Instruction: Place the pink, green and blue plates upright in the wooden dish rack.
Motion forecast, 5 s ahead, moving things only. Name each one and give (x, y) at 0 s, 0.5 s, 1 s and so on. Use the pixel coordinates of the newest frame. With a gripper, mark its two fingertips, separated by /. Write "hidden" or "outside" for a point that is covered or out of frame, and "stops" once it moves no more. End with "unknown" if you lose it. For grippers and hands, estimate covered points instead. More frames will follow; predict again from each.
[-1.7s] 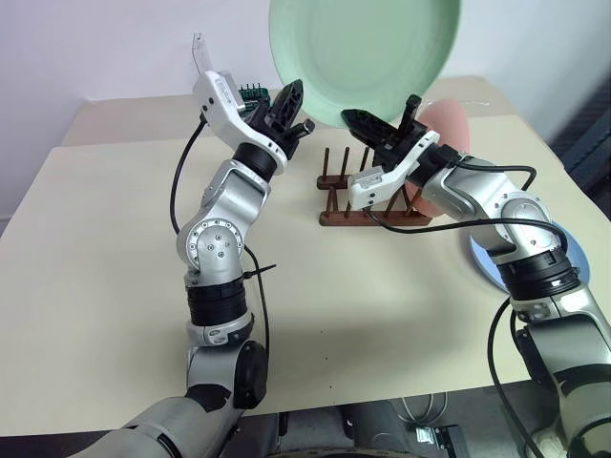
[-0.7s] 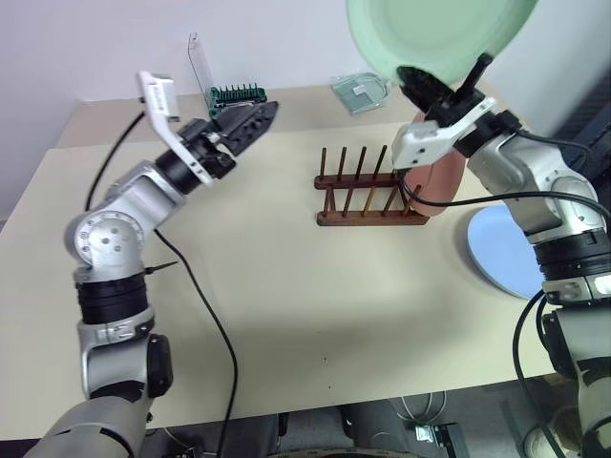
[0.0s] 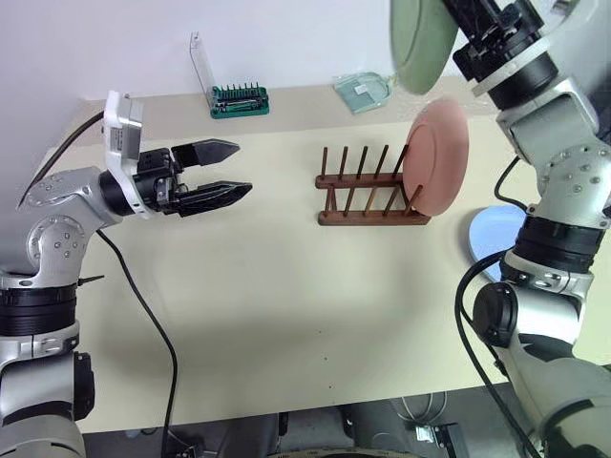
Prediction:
green plate: (425, 19) (422, 65) (412, 103) (403, 144) (393, 156) (391, 157) (394, 159) (397, 160) stops
blue plate: (529, 255) (529, 255) (529, 255) (529, 255) (529, 255) (529, 255) (531, 257) (533, 259) (535, 260) (539, 253) (588, 184)
pink plate: (436, 157) (436, 157) (436, 157) (442, 157) (454, 159) (458, 160) (461, 162) (464, 164) stops
left gripper: (241, 147)/(253, 185) (243, 141)/(258, 181) (246, 138)/(261, 179) (246, 137)/(262, 178) (247, 138)/(263, 179) (250, 140)/(267, 182) (285, 162)/(297, 208) (327, 188)/(334, 240) (340, 206)/(346, 259) (334, 206)/(343, 257) (331, 198)/(340, 249)
right gripper: (432, 0)/(431, 0) (441, 29)/(441, 37) (432, 64)/(433, 74) (420, 102)/(423, 111) (416, 91)/(420, 111) (463, 45)/(465, 69) (482, 129)/(495, 132) (489, 246)/(518, 223) (487, 287)/(518, 264) (502, 278)/(516, 268) (547, 203)/(555, 202)

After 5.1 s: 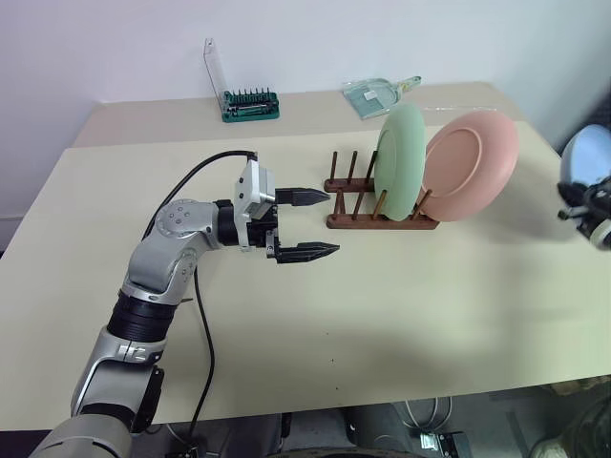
blue plate: (600, 167) (543, 74) (465, 0) (385, 61) (370, 105) (366, 127) (359, 139) (352, 151) (347, 158) stops
left gripper: (330, 197)/(340, 247) (306, 174)/(320, 221) (285, 154)/(303, 199) (270, 156)/(287, 201) (267, 154)/(285, 201) (267, 154)/(285, 201) (271, 155)/(288, 203) (274, 157)/(291, 204) (277, 158)/(294, 206) (282, 163)/(298, 211) (288, 167)/(301, 216)
right gripper: (558, 185)/(565, 185) (542, 82)/(545, 82) (496, 0)/(495, 0) (411, 19)/(411, 31) (388, 75)/(390, 85) (377, 101)/(380, 110) (380, 85)/(383, 100) (382, 70)/(387, 90) (403, 61)/(408, 85) (447, 89)/(450, 107) (492, 117)/(492, 129)

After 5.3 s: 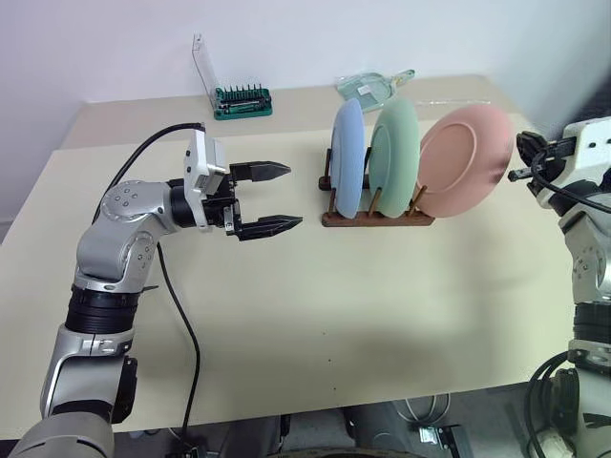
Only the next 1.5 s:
pink plate: (462, 160) (451, 159) (446, 158) (443, 158)
left gripper: (291, 170)/(304, 219) (290, 168)/(303, 217) (278, 159)/(294, 206) (262, 147)/(283, 192)
right gripper: (518, 134)/(517, 142) (495, 121)/(493, 129) (464, 121)/(474, 113) (432, 125)/(456, 97)

